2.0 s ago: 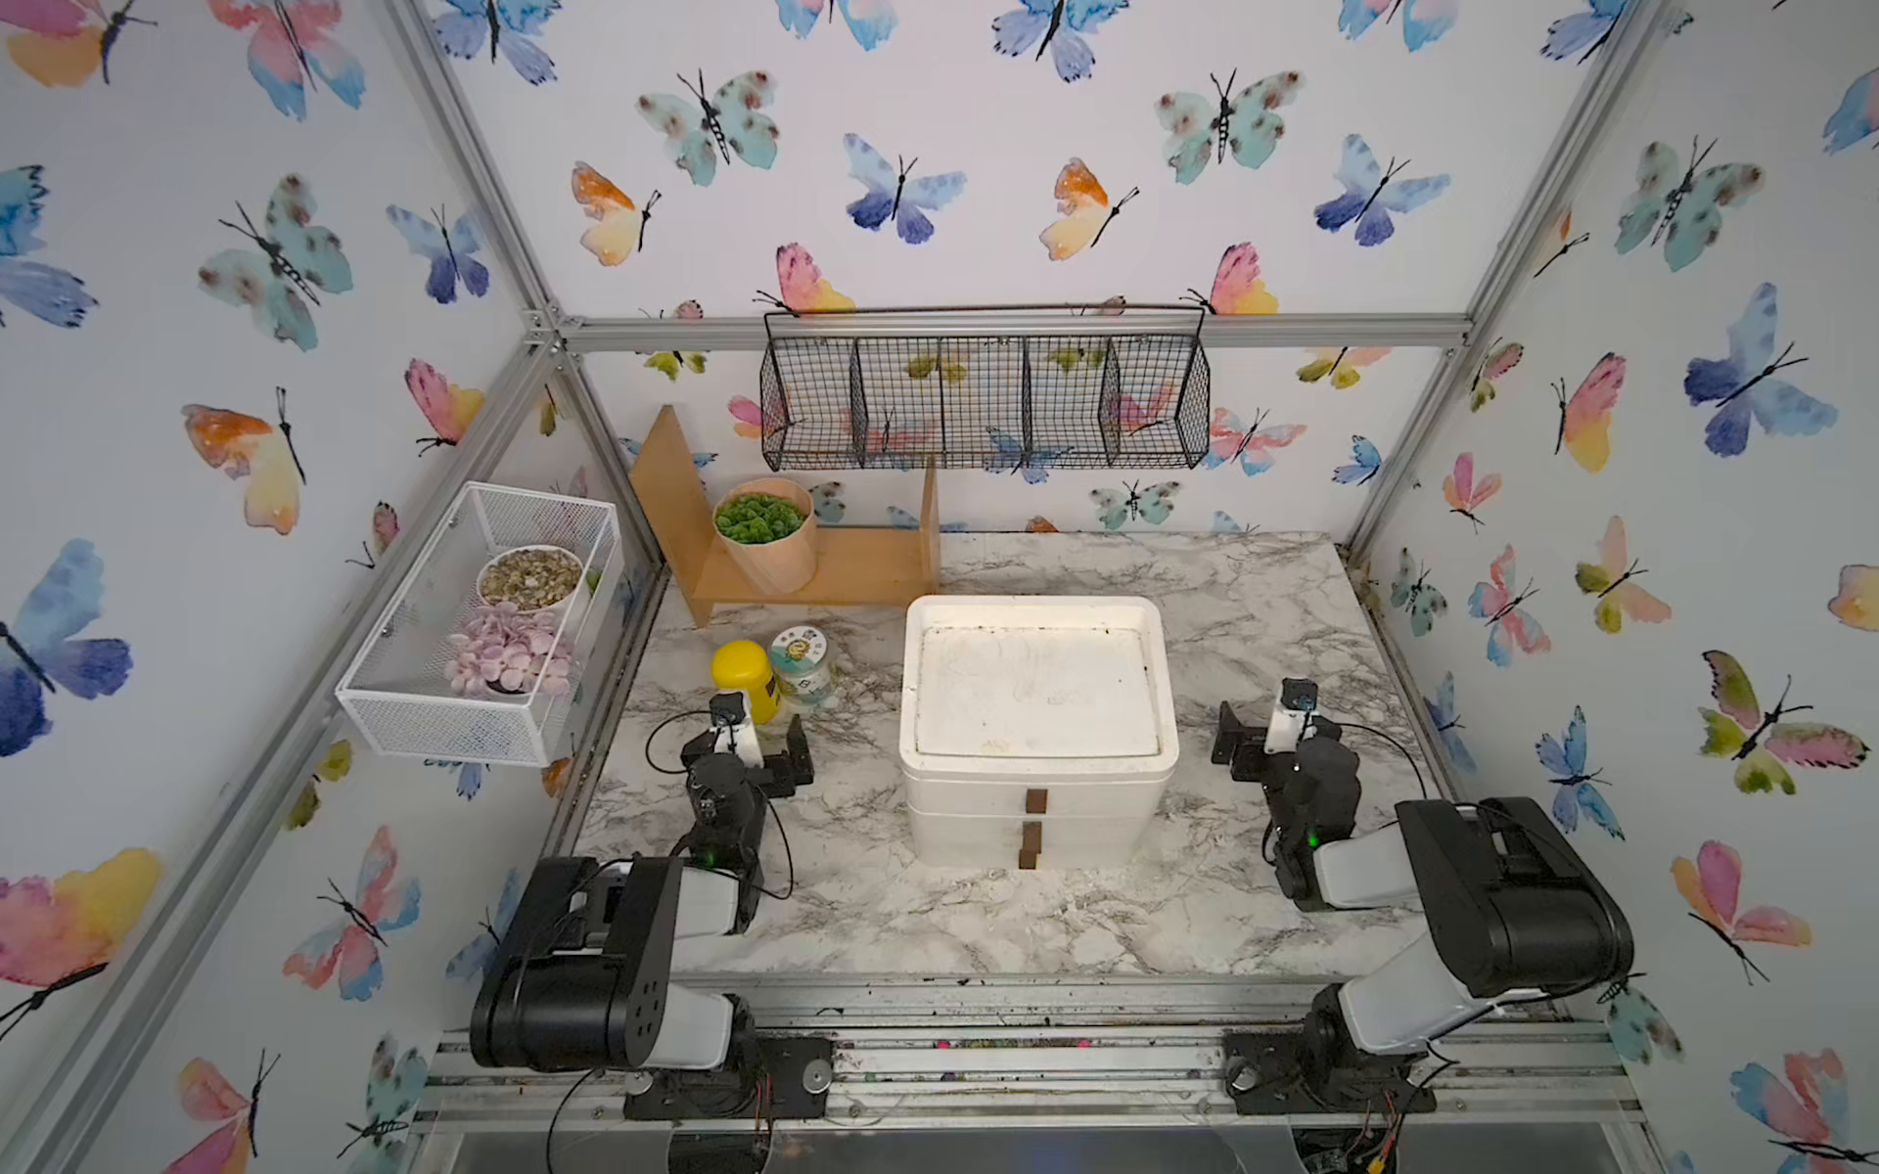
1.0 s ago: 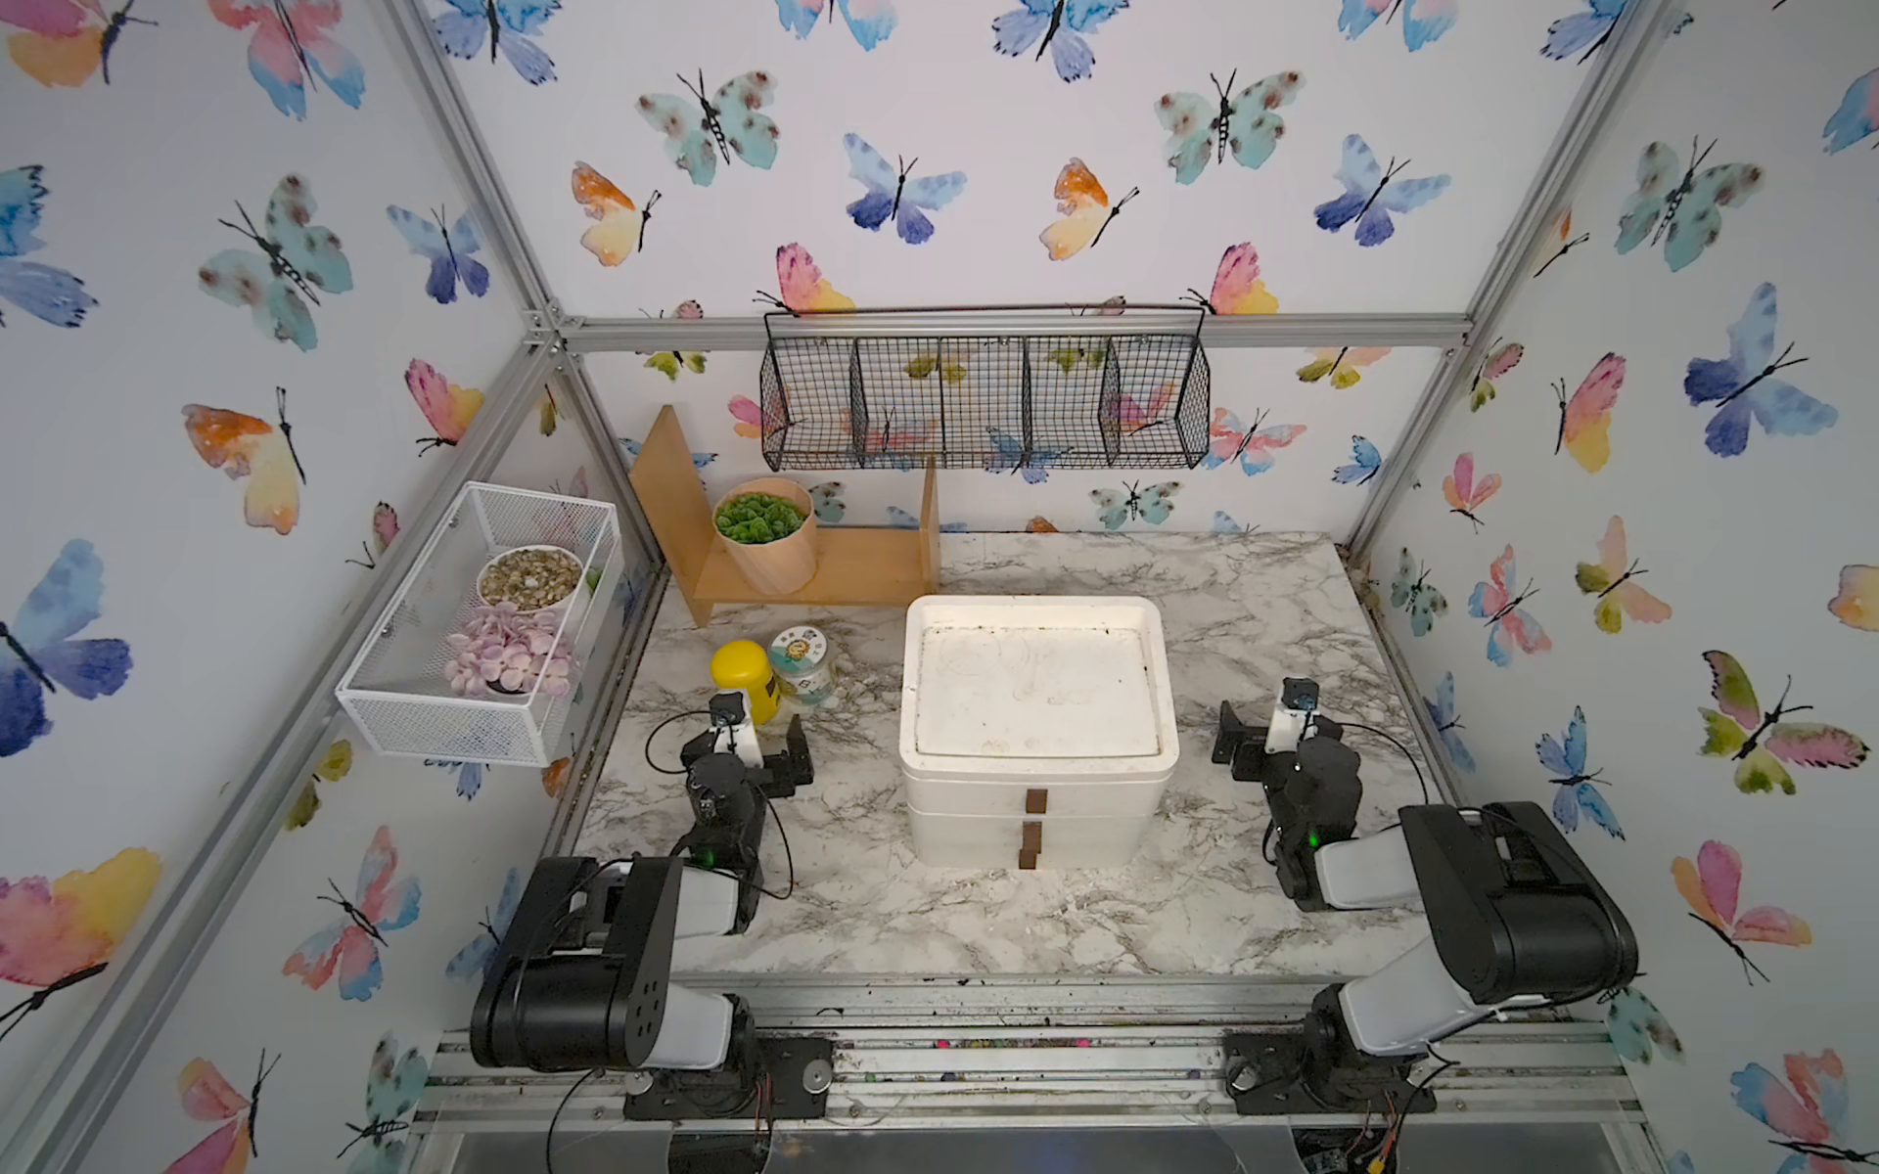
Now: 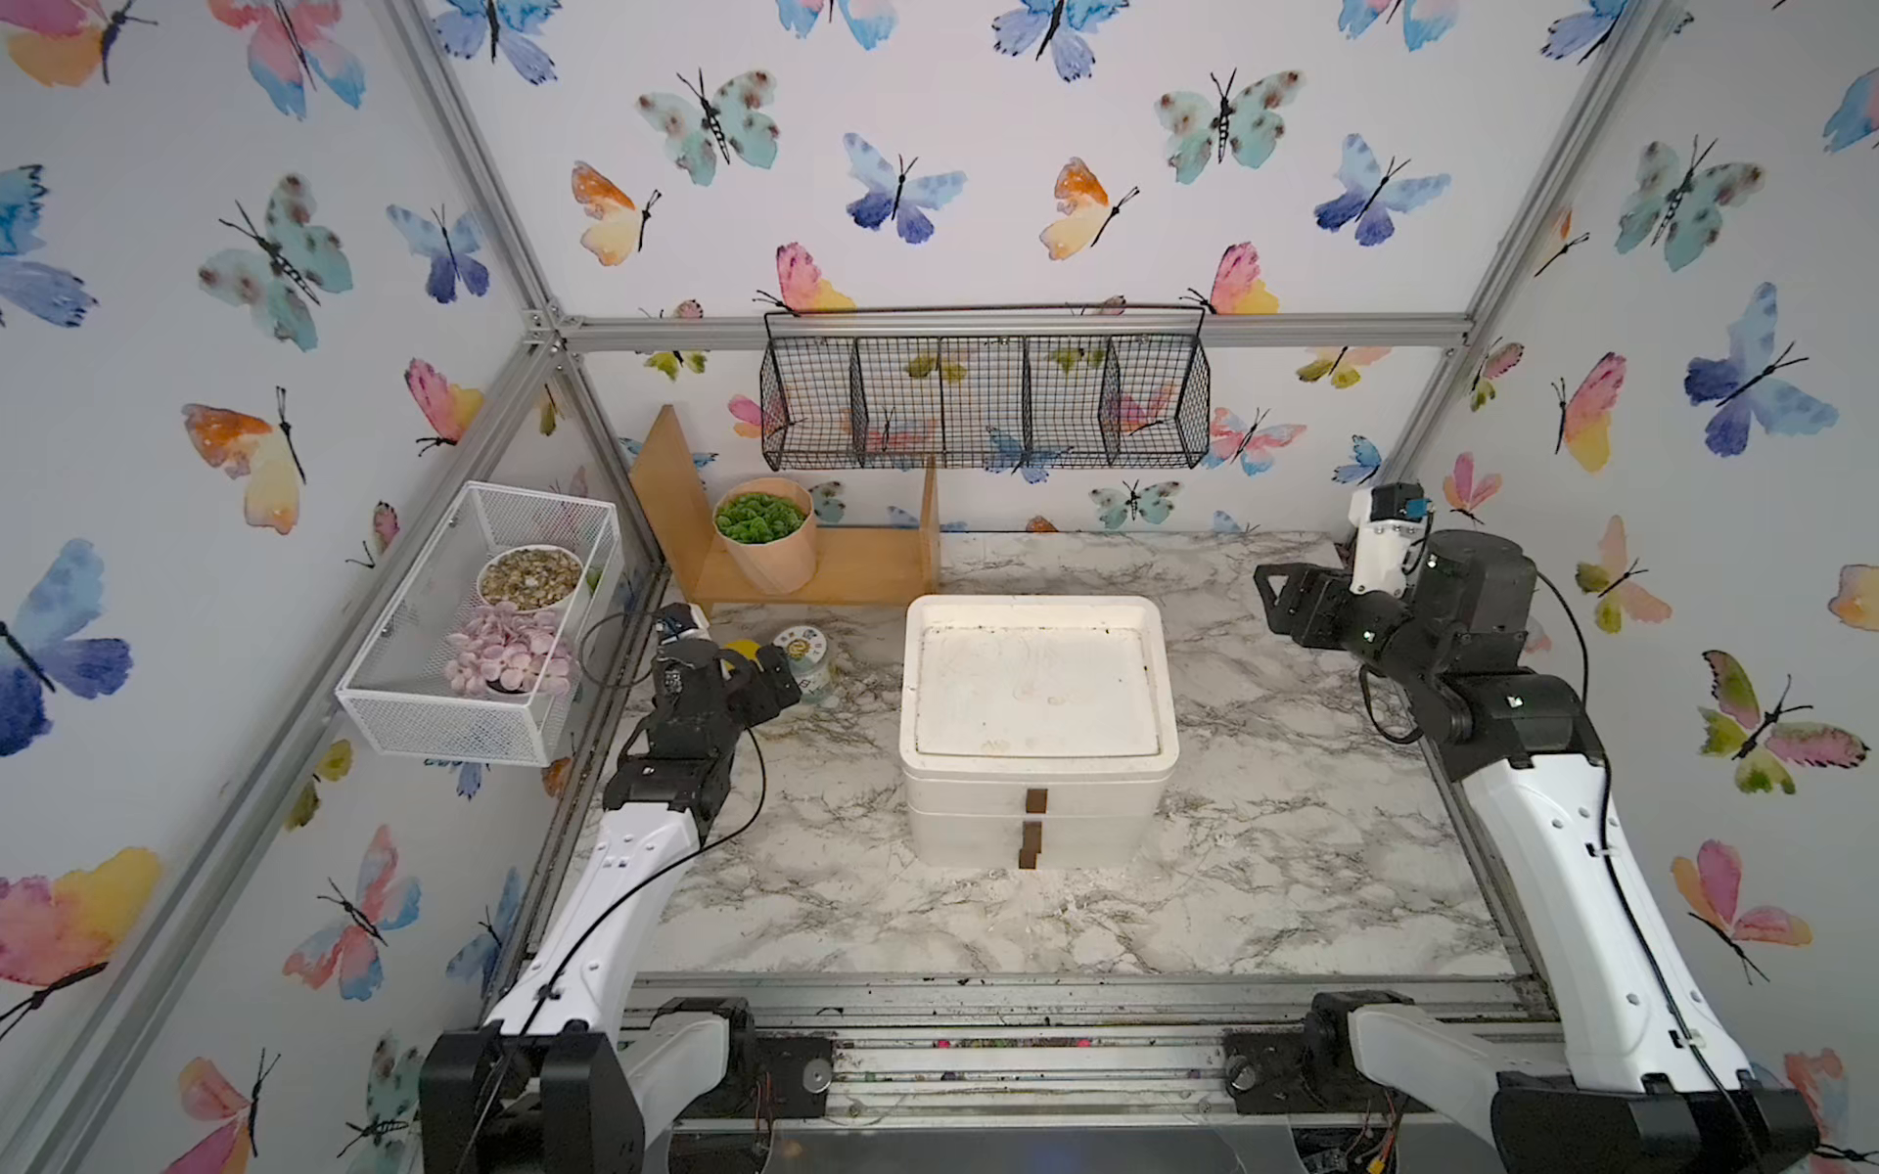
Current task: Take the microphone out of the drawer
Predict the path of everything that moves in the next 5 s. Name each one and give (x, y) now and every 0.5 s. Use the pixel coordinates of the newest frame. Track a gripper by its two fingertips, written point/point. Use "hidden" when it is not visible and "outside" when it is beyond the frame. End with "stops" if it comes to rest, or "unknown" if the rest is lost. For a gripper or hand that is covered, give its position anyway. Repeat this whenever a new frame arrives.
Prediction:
white drawer cabinet: (1036, 725) (1036, 725) (1040, 726) (1043, 727) (1040, 725) (1012, 710) (995, 701) (1000, 701) (1016, 701) (1006, 700) (980, 696)
white drawer with brown pull tab: (1036, 751) (1036, 751) (1046, 749) (1055, 747) (1059, 741) (1041, 718) (1030, 704) (1037, 701) (1057, 693) (1046, 689) (1020, 679)
left gripper: (749, 649)/(778, 643) (778, 616)/(804, 613) (783, 616)/(810, 613) (789, 616)/(815, 613) (809, 614)/(833, 610) (889, 603)/(901, 590) (951, 605)/(958, 584) (979, 620)/(989, 594) (975, 613)/(986, 587) (963, 612)/(974, 586) (932, 609)/(943, 584)
right gripper: (1254, 578)/(1259, 566) (1174, 622)/(1180, 613) (1150, 616)/(1157, 603) (1126, 610)/(1134, 592) (1096, 597)/(1105, 578) (1042, 562)/(1049, 547) (1045, 566)/(1050, 555) (1119, 632)/(1123, 621) (1128, 679)/(1134, 670) (1116, 689)/(1121, 680) (1096, 687)/(1099, 678)

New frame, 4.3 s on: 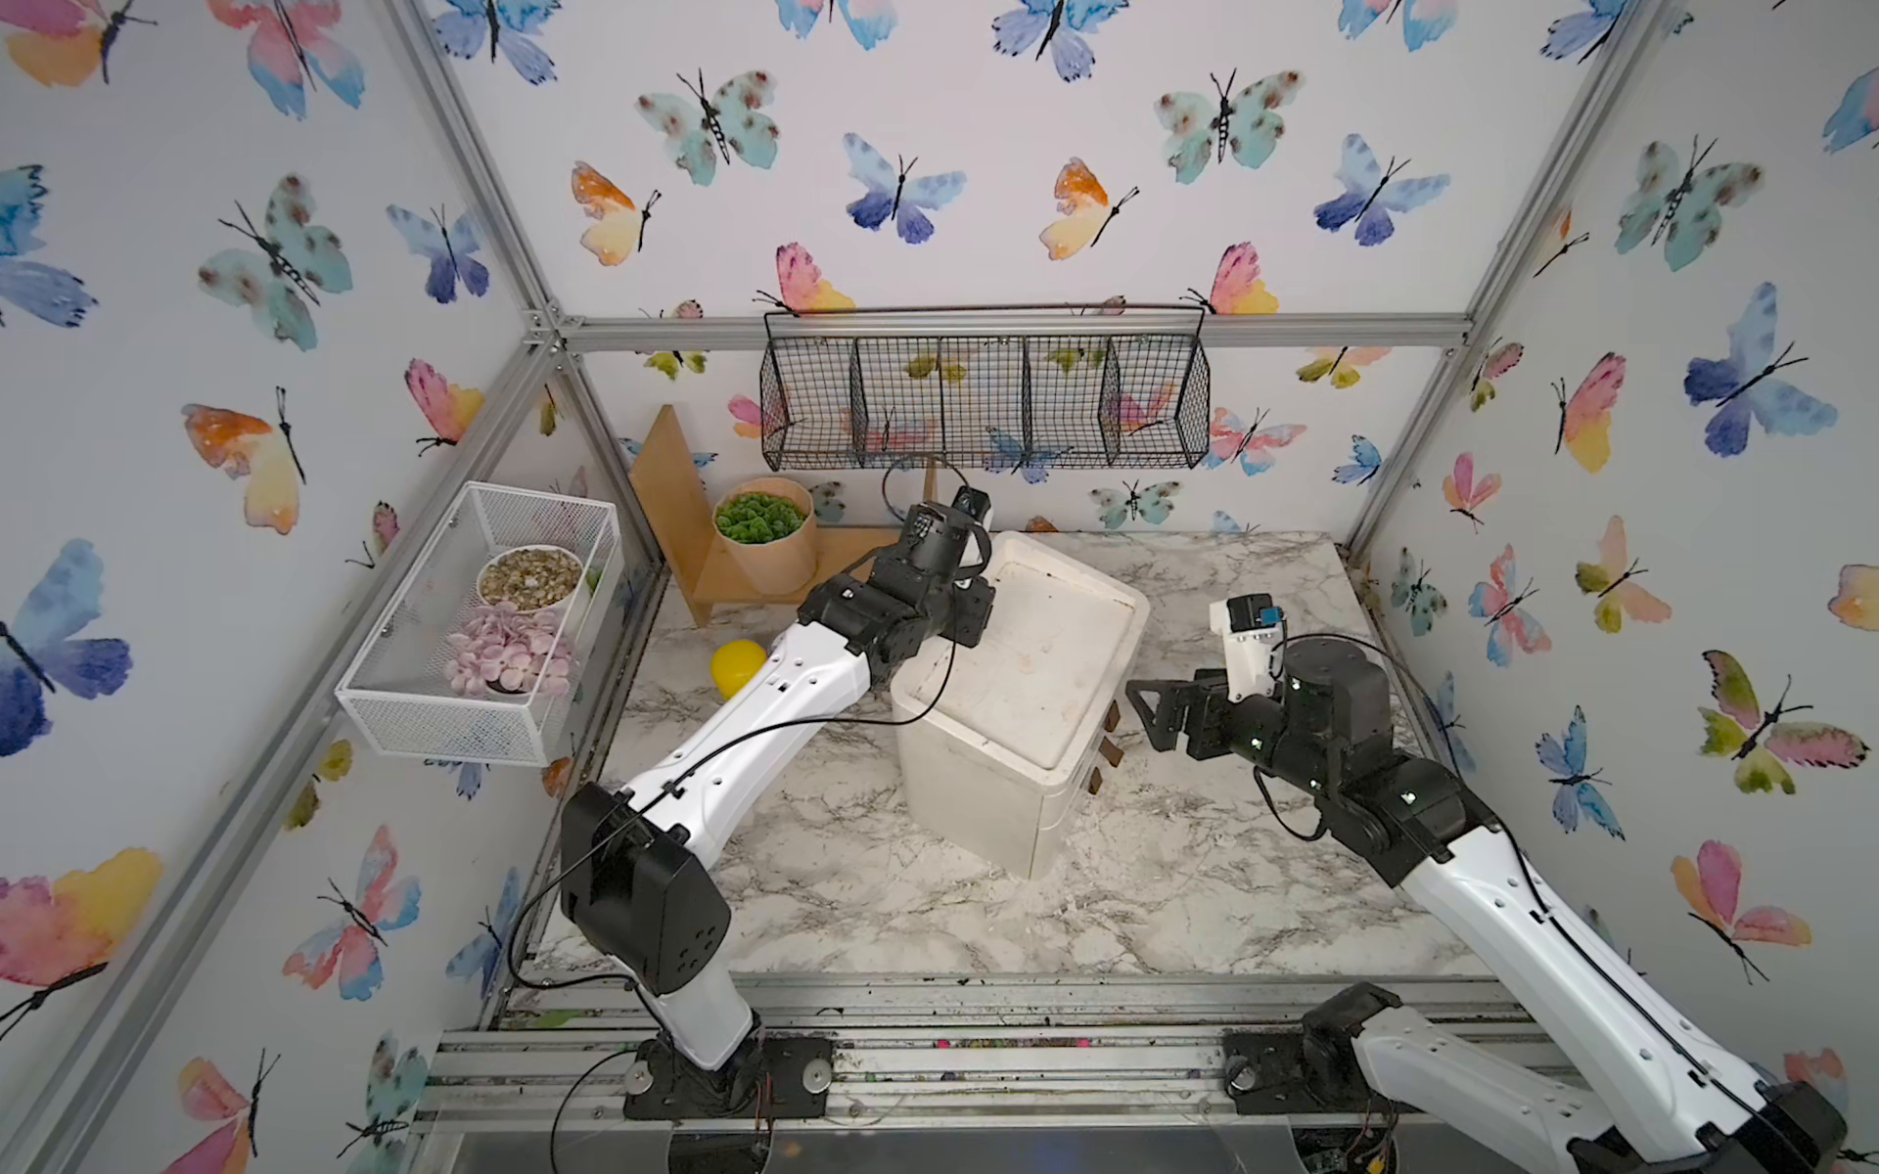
white drawer cabinet: (1016, 701) (990, 698) (965, 694) (939, 690) stops
white drawer with brown pull tab: (1057, 693) (1030, 683) (1004, 673) (978, 663) (978, 663) (978, 663) (978, 663) (983, 663) (1010, 663) (1037, 663) (1057, 663)
left gripper: (975, 613)/(986, 587) (944, 610)/(955, 585) (914, 608)/(924, 583) (884, 605)/(893, 581) stops
right gripper: (1124, 690)/(1130, 681) (1104, 688)/(1108, 679) (1083, 686)/(1085, 677) (1063, 684)/(1063, 675) (1042, 675)/(1042, 660) (1033, 666)/(1033, 649) (1033, 663)/(1033, 652) (1039, 660)/(1039, 654) (1069, 659)/(1069, 653) (1098, 658)/(1098, 652) (1118, 655)/(1118, 649)

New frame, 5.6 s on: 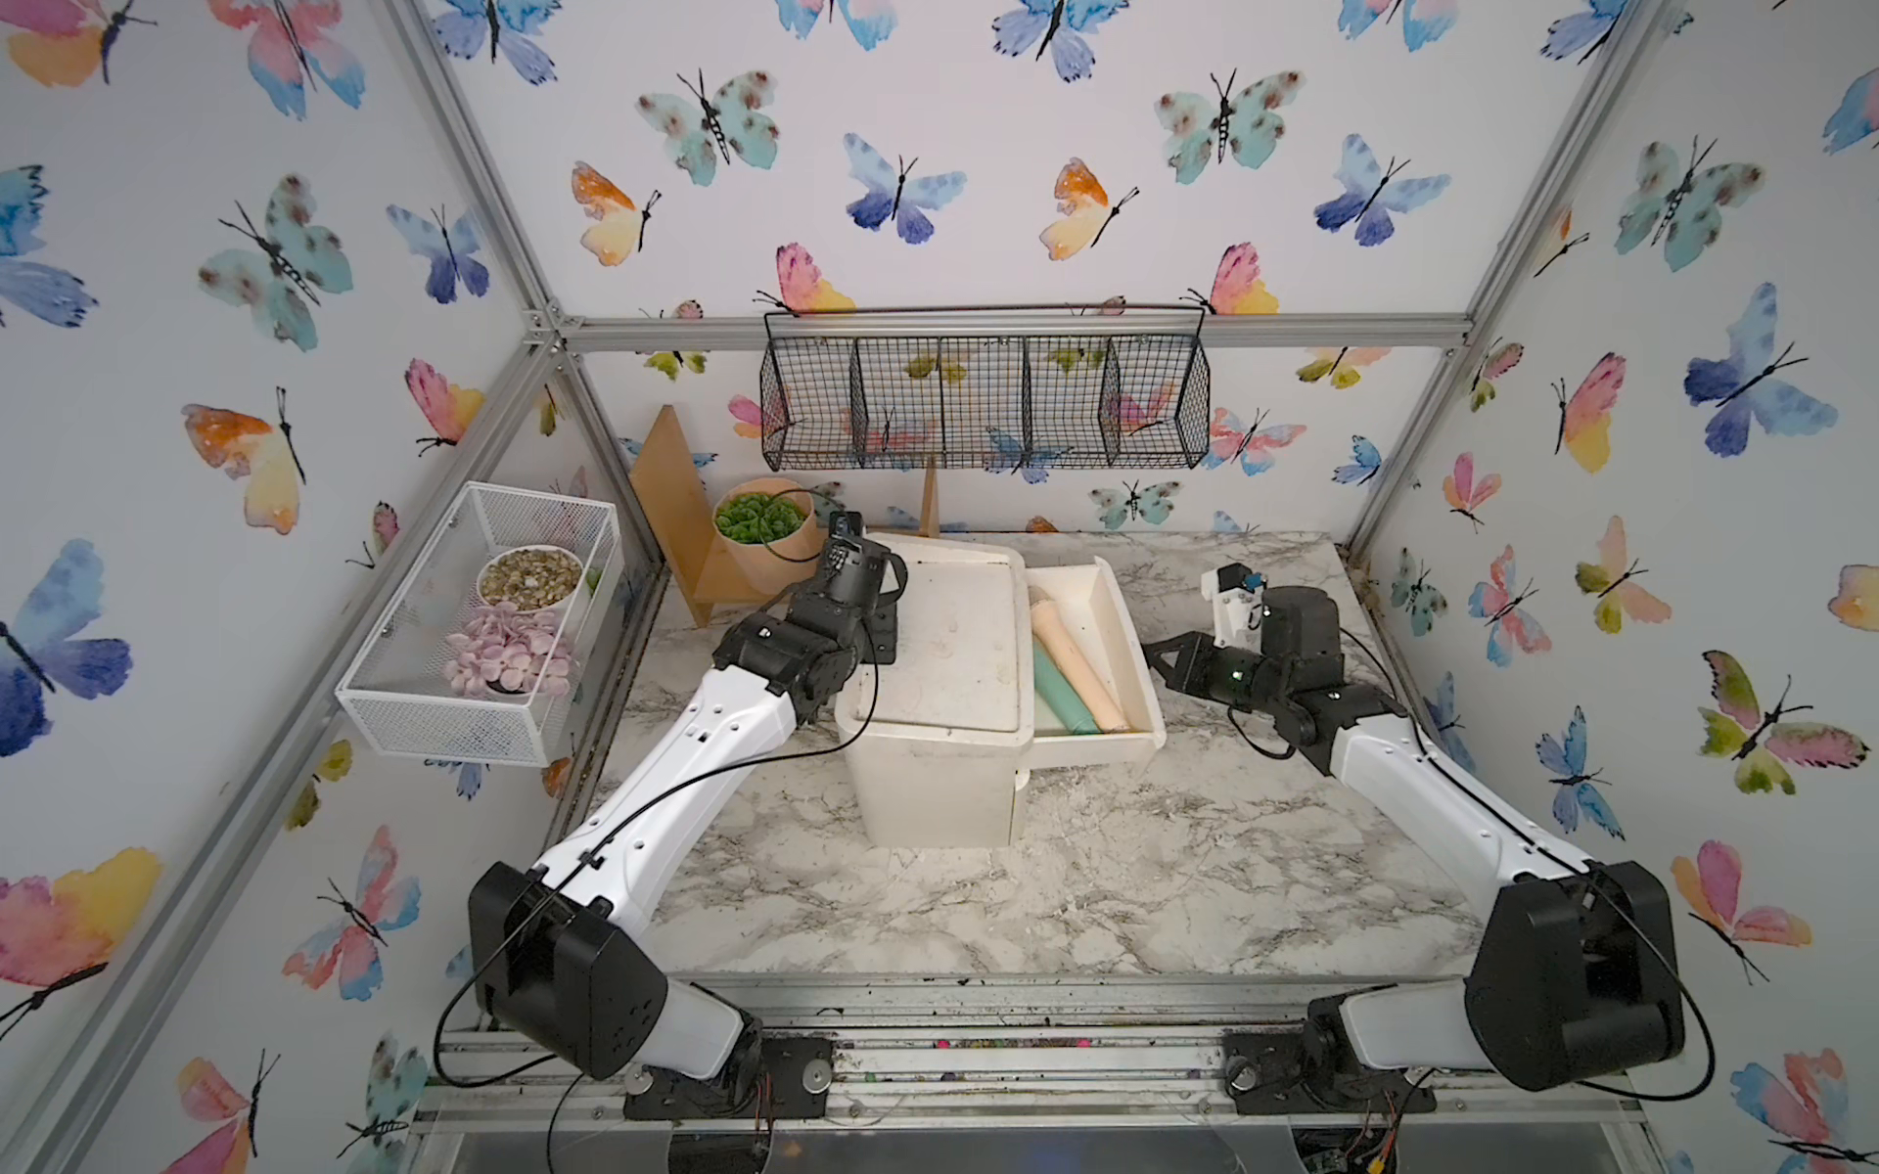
peach microphone: (1075, 660) (1075, 660) (1075, 660) (1072, 660) (1072, 660) (1072, 660) (1072, 660) (1072, 660) (1074, 658) (1078, 648) (1086, 599)
right gripper: (1142, 652)/(1142, 646) (1154, 621)/(1155, 612) (1166, 590)/(1169, 579) (1084, 612)/(1084, 601) (1065, 640)/(1061, 624) (1062, 657)/(1048, 634) (1058, 663)/(1041, 636) (1055, 663)/(1040, 635) (1058, 661)/(1044, 632) (1064, 649)/(1049, 619) (1069, 595)/(1060, 566)

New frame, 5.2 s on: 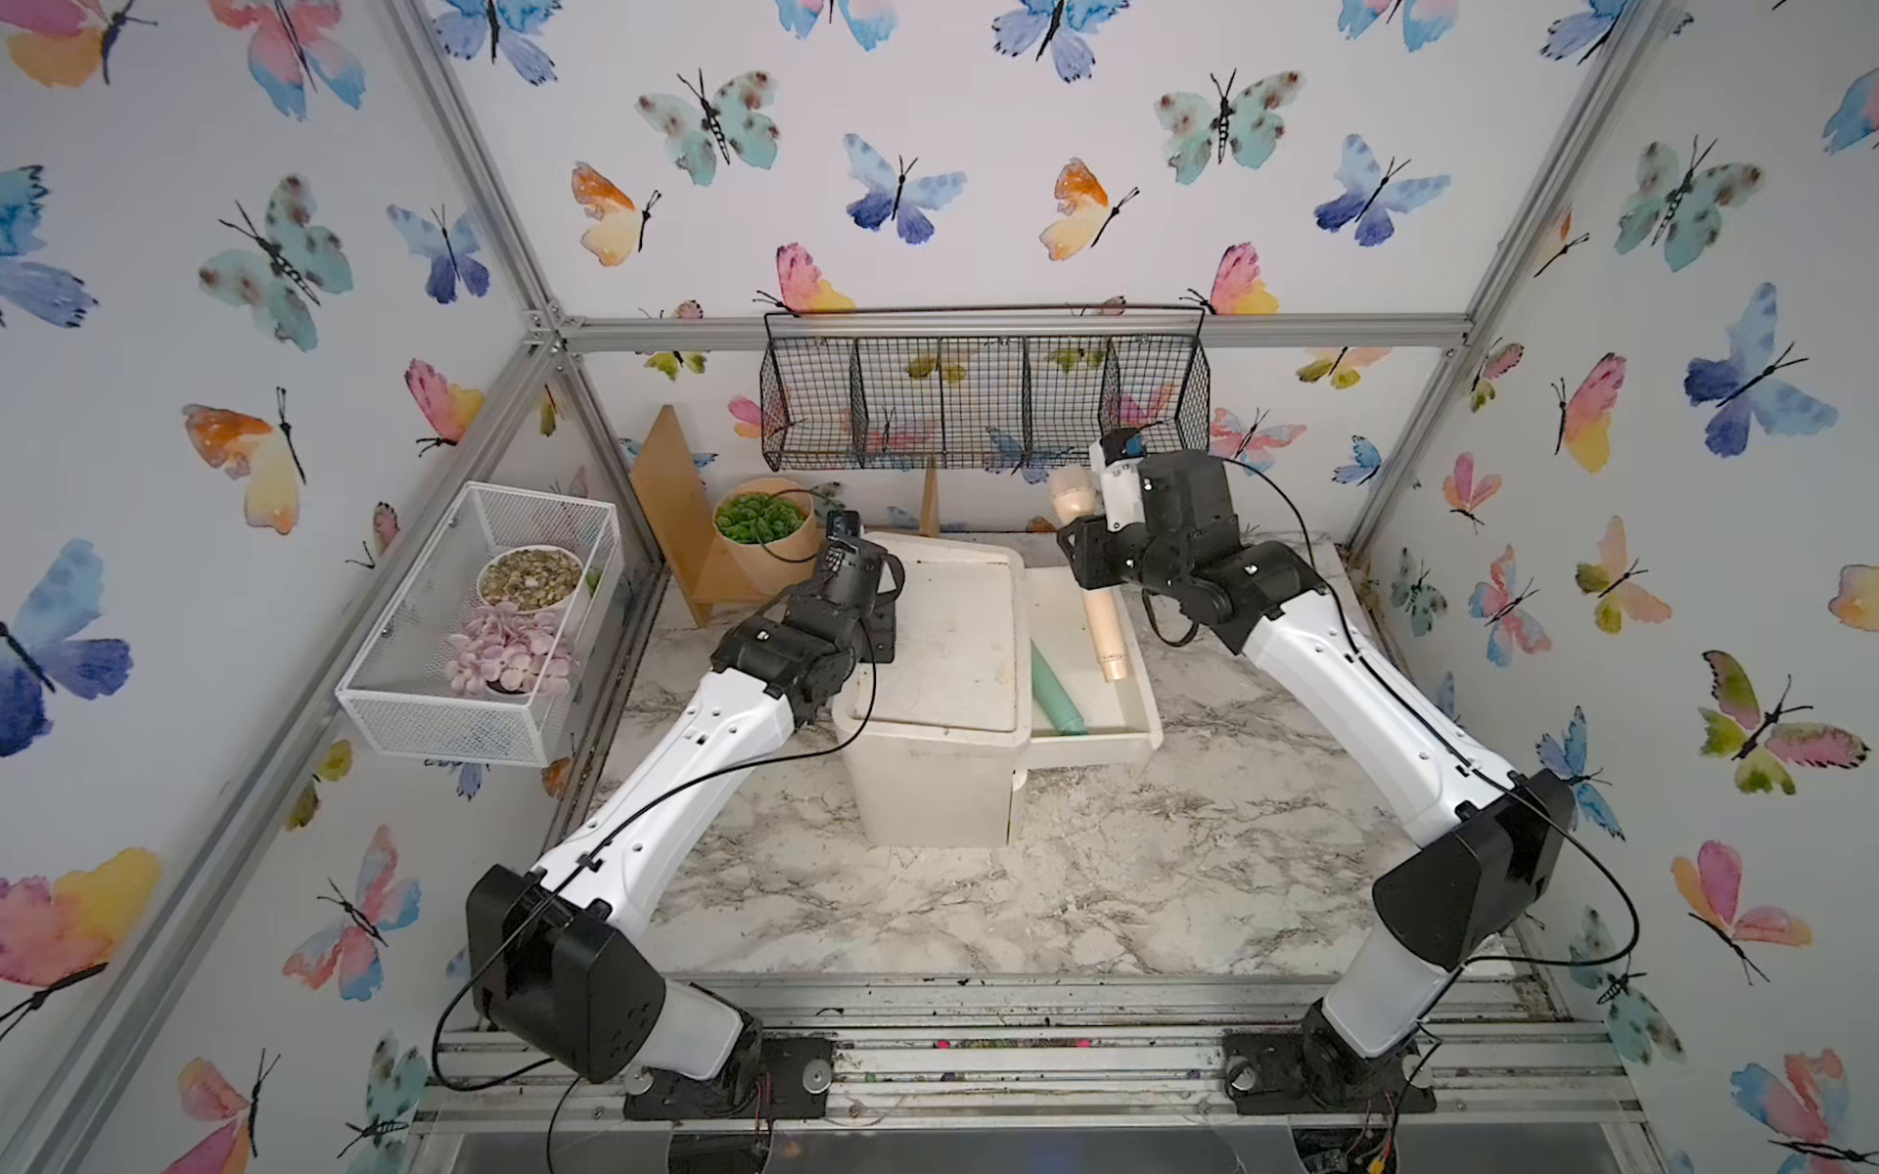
peach microphone: (1089, 569) (1142, 534) (1236, 616) (1194, 682) (1177, 719) (1175, 734) stops
right gripper: (1072, 564)/(1066, 534) (1124, 537)/(1122, 505) (1221, 608)/(1221, 581) (1172, 666)/(1175, 645) (1154, 696)/(1160, 678) (1156, 708)/(1162, 690) (1155, 709)/(1163, 687) (1155, 690)/(1163, 666) (1159, 610)/(1162, 593) (1146, 571)/(1148, 559) (1105, 622)/(1103, 607)

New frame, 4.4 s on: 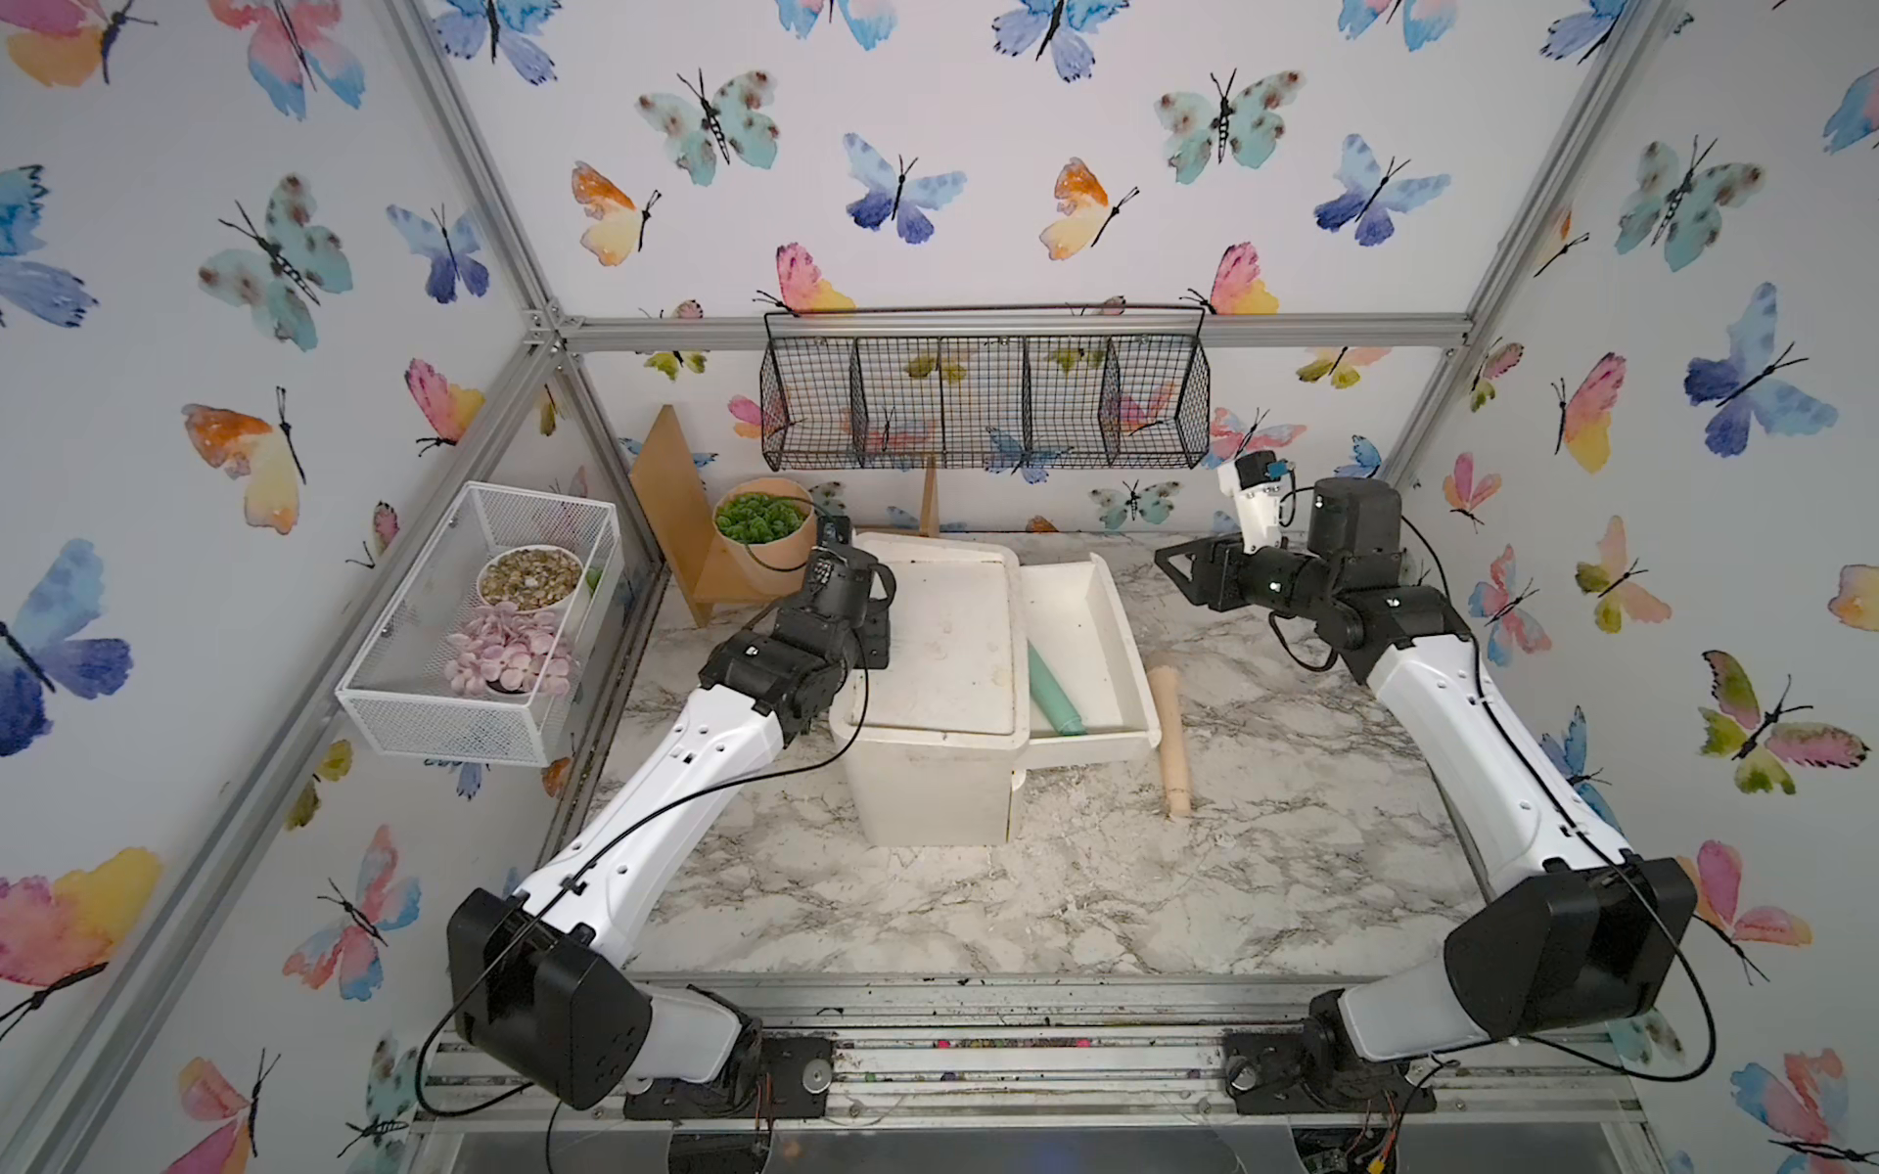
green microphone: (1039, 675) (1039, 675) (1039, 675) (1039, 675) (1040, 675) (1047, 673) (1052, 668) (1054, 660) (1060, 649) (1077, 625) (1101, 566)
right gripper: (1154, 561)/(1157, 549) (1113, 611)/(1112, 597) (1073, 662)/(1066, 646) (1046, 695)/(1036, 678) (1043, 701)/(1031, 684) (1050, 699)/(1036, 684) (1055, 695)/(1040, 680) (1060, 693)/(1045, 678) (1066, 687)/(1051, 669) (1080, 663)/(1069, 643) (1101, 610)/(1092, 587)

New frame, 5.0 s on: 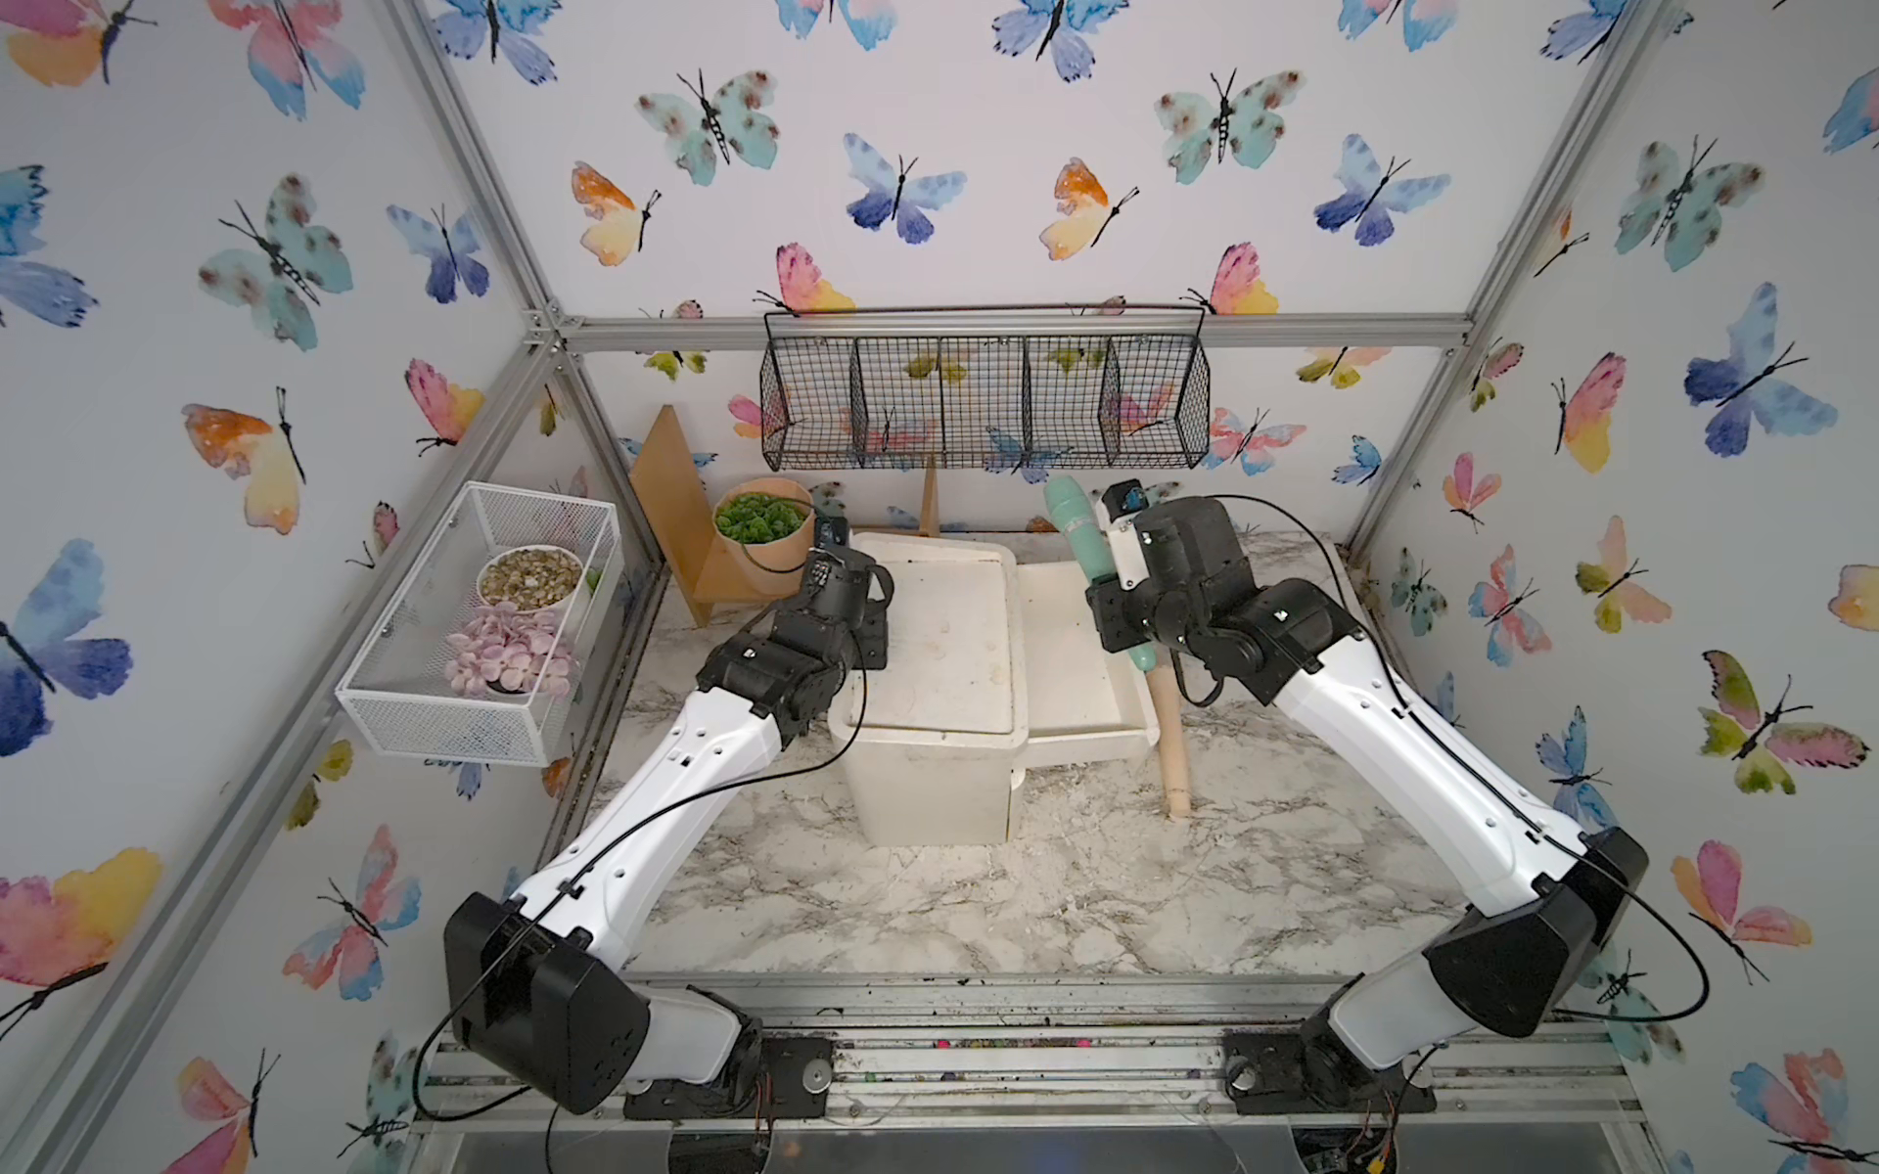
green microphone: (1101, 566) (1158, 592) (1216, 617) (1221, 661) (1214, 696) (1211, 710) (1208, 725) stops
right gripper: (1101, 610)/(1092, 587) (1156, 630)/(1150, 607) (1210, 650)/(1207, 627) (1213, 686)/(1212, 664) (1205, 717)/(1206, 696) (1201, 732)/(1203, 712) (1197, 748)/(1200, 727) (1198, 741)/(1201, 721) (1207, 702)/(1210, 683) (1202, 676)/(1205, 660) (1177, 671)/(1179, 658)

